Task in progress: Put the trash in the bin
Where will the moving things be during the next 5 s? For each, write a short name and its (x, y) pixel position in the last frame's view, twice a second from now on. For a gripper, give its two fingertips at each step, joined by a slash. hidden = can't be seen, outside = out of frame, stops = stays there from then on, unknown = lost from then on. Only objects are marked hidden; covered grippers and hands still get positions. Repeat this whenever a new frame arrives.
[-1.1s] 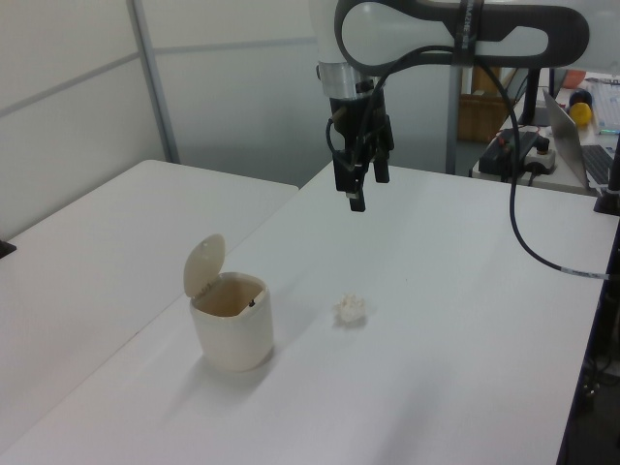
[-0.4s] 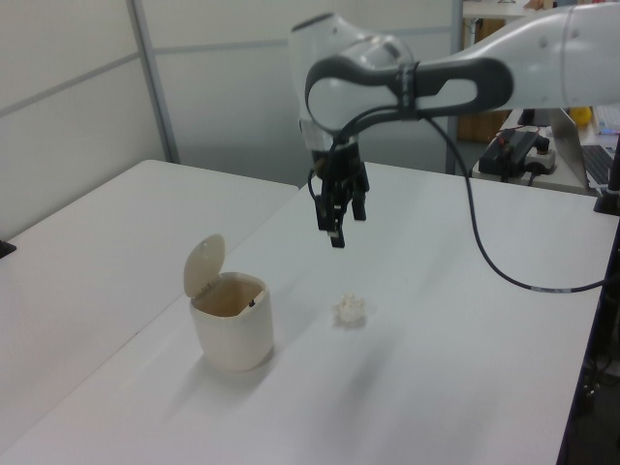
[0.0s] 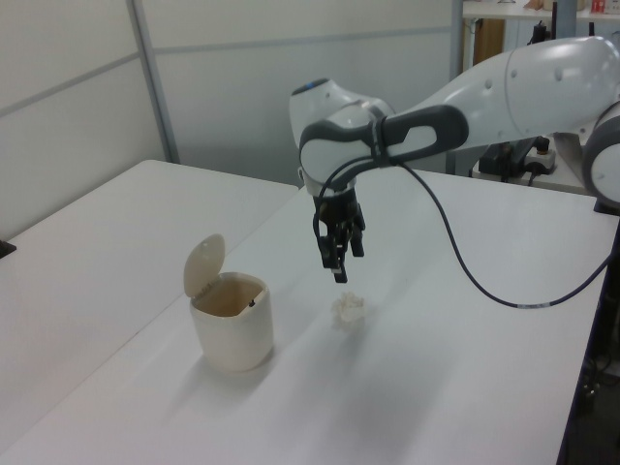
crumpled white paper: (349, 309) (349, 309) (349, 307) (350, 301) (309, 268) (239, 267) (233, 306) hidden hidden hidden hidden
gripper: (359, 257)/(343, 281) (371, 280)/(354, 303) (368, 294)/(351, 318) (361, 303)/(351, 317) (315, 263)/(307, 273) (242, 264)/(232, 275) (245, 265)/(227, 285) (287, 269)/(265, 294) (349, 209)/(329, 237) (395, 172)/(369, 200) (404, 157)/(376, 184)

